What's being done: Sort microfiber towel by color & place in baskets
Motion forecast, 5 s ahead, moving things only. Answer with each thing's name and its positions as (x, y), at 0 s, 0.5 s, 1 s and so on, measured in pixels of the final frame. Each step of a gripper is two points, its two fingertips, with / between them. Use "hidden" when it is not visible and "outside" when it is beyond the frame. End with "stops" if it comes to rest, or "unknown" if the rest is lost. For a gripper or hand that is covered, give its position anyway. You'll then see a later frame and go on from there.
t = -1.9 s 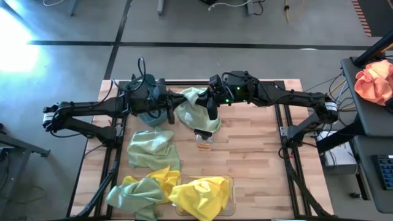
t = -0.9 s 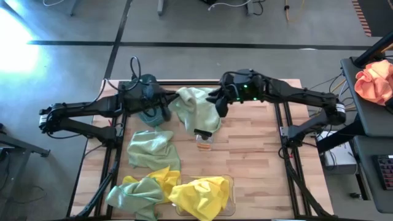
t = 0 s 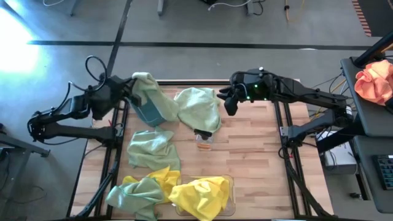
light green microfiber towel: (155, 98) (145, 91) (138, 91) (137, 92) (139, 93) (143, 96) (155, 109) (157, 114) stops
robot's left gripper: (136, 77)/(136, 77) (118, 74)/(118, 74) (108, 75)/(108, 75) (102, 74)/(102, 74) (127, 82)/(127, 82) (138, 86)/(139, 86) (140, 88)/(145, 91) (163, 99)/(166, 103) (180, 99)/(182, 103) (191, 105)/(193, 109) (194, 109)/(196, 113)

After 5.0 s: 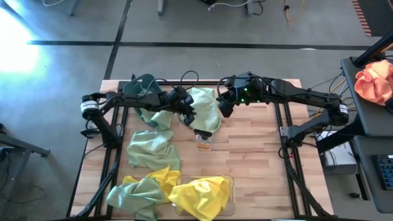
robot's left gripper: (194, 109)/(196, 113) (193, 105)/(195, 108) (190, 108)/(192, 111) (189, 109)/(191, 112) (194, 110)/(196, 113) (198, 122)/(199, 125) (199, 121)/(200, 123) (198, 116)/(199, 118) (196, 113)/(198, 116) stops

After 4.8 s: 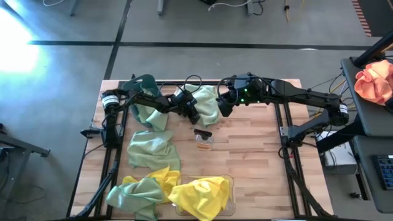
light green microfiber towel: (199, 105) (200, 106) (201, 107) (201, 107) (200, 107) (200, 106) (199, 106) (197, 107) (192, 106) (180, 98) (166, 86)
robot's left gripper: (196, 114)/(196, 115) (196, 114)/(197, 115) (200, 117)/(201, 119) (204, 109)/(206, 113) (202, 110)/(204, 114) (201, 110)/(202, 112) (202, 111)/(202, 112) (203, 110)/(203, 110) (196, 102)/(196, 102) (184, 90)/(184, 90) (167, 70)/(167, 70)

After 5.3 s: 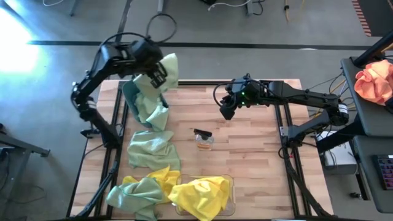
light green microfiber towel: (157, 79) (145, 93) (139, 102) (143, 102) (148, 103) stops
robot's left gripper: (156, 66)/(156, 66) (134, 78)/(134, 78) (136, 90)/(136, 90) (135, 87)/(138, 90) (142, 105)/(145, 108) (146, 125)/(149, 129) (154, 144)/(156, 147) (154, 141)/(157, 144) (156, 145)/(159, 148) (155, 147)/(157, 149) (155, 149)/(158, 152)

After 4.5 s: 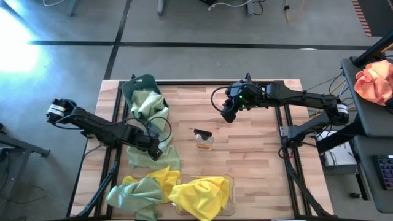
light green microfiber towel: (153, 150) (154, 151) (154, 151) (155, 151) (155, 152) (155, 151) (155, 151) (157, 152) (161, 151) (164, 142) (162, 123)
robot's left gripper: (155, 147)/(157, 149) (155, 149)/(158, 152) (160, 148)/(161, 149) (163, 148)/(163, 148) (164, 152)/(167, 155) (156, 146)/(160, 151) (154, 146)/(158, 152) (157, 148)/(160, 152) (166, 149)/(166, 149) (168, 142)/(168, 142) (161, 115)/(161, 115)

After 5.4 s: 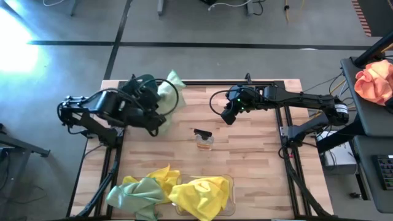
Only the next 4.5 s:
light green microfiber towel: (166, 101) (147, 89) (144, 100) (145, 106) (147, 107) (145, 108) stops
robot's left gripper: (158, 96)/(158, 96) (133, 76)/(133, 77) (132, 97)/(132, 97) (133, 97)/(137, 101) (133, 99)/(138, 103) (139, 136)/(144, 140) (134, 163)/(138, 168) (131, 171)/(135, 177) (139, 177)/(142, 183) (138, 174)/(142, 179)

